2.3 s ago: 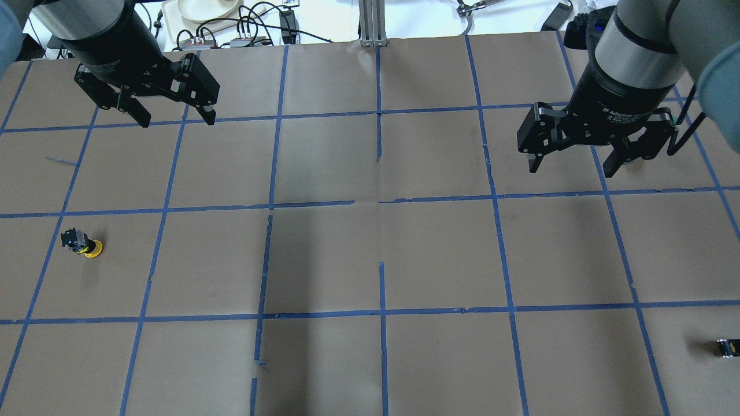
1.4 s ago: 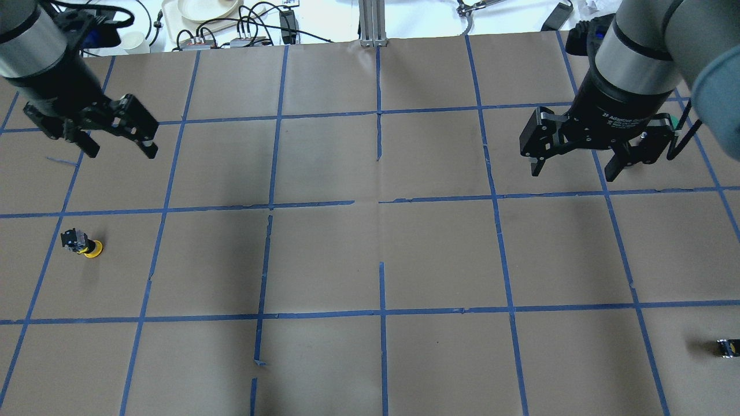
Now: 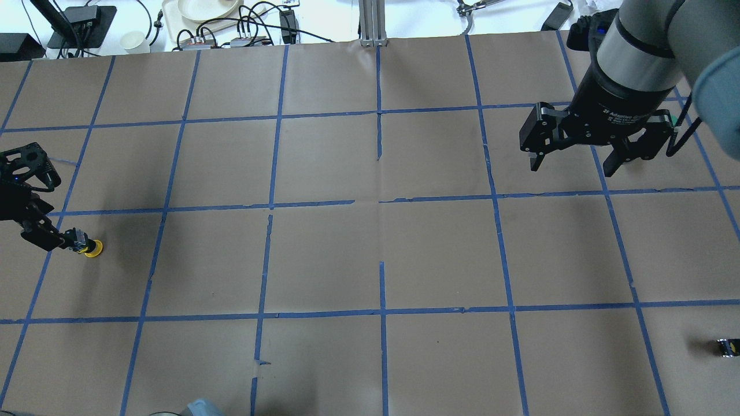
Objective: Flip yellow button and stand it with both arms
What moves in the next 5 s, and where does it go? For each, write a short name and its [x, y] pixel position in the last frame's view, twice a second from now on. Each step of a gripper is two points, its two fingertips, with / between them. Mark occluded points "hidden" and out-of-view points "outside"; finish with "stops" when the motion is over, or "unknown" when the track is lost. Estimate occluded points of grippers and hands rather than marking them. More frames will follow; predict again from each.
yellow push button: [81, 243] [81, 243] [81, 243] [81, 243] [81, 243] [85, 242] [120, 231] [224, 192] [300, 158] [356, 127] [381, 112]
robot's left gripper: [47, 211]/[66, 241] [56, 216]/[68, 249] [62, 218]/[70, 251] [64, 218]/[73, 249] [68, 221]/[76, 247] [71, 228]/[75, 243] [92, 227]/[99, 239] [202, 197]/[209, 198] [313, 155]/[318, 144] [363, 132]/[364, 114] [371, 119]/[371, 100]
robot's right gripper: [536, 167]/[603, 172] [536, 169]/[603, 175] [536, 169]/[604, 175] [537, 172]/[606, 178] [538, 174]/[606, 180] [540, 182]/[609, 188] [541, 181]/[609, 189] [518, 142]/[575, 175] [475, 92]/[508, 149] [442, 60]/[465, 129] [408, 72]/[430, 142]

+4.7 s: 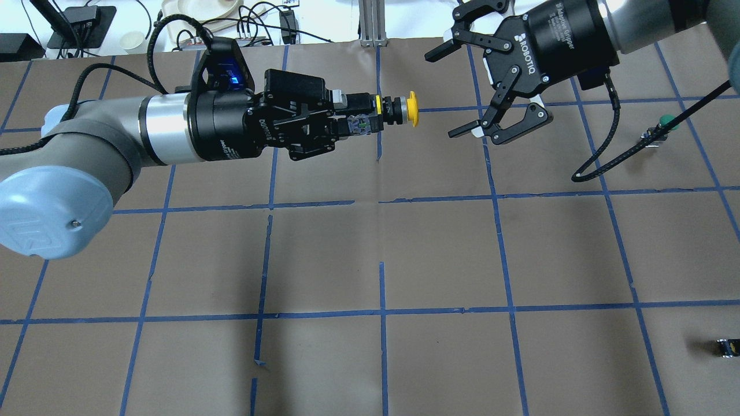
yellow push button: [380, 113] [382, 111] [382, 111] [382, 109] [382, 106] [391, 103] [461, 108] [554, 142] [620, 171] [657, 195] [694, 220]
robot's left gripper: [370, 125]/[370, 106] [372, 119]/[371, 100] [372, 120]/[371, 101] [372, 120]/[371, 101] [372, 121]/[371, 101] [363, 134]/[360, 91] [352, 153]/[360, 114] [321, 165]/[345, 131] [264, 168]/[304, 148] [196, 156]/[252, 150] [168, 149]/[228, 145]
robot's right gripper: [428, 62]/[450, 132] [404, 72]/[426, 142] [402, 71]/[421, 138] [398, 87]/[409, 128] [398, 91]/[407, 123] [402, 87]/[411, 118] [473, 83]/[485, 112] [556, 131]/[578, 144] [621, 151]/[641, 152] [670, 189]/[685, 180] [693, 215]/[702, 201]

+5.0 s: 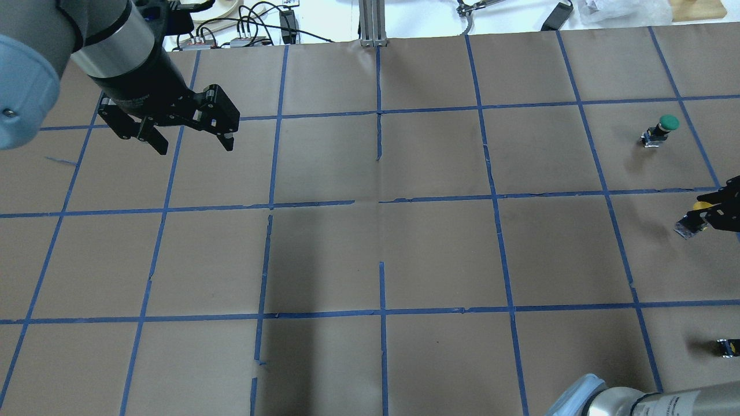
robot's left gripper: [168, 149]/[228, 145] [150, 142]/[208, 135] [145, 142]/[204, 138] [146, 141]/[205, 137] [146, 140]/[205, 136] [145, 137]/[204, 132] stops
robot's right gripper: [693, 215]/[702, 201] [699, 222]/[703, 205] [698, 227]/[700, 208] [695, 228]/[697, 210] [696, 232]/[702, 197] [712, 232]/[728, 198] [737, 204]/outside [682, 170]/[738, 166] [608, 155]/[676, 165] [544, 168]/[612, 177] [533, 177]/[601, 185]

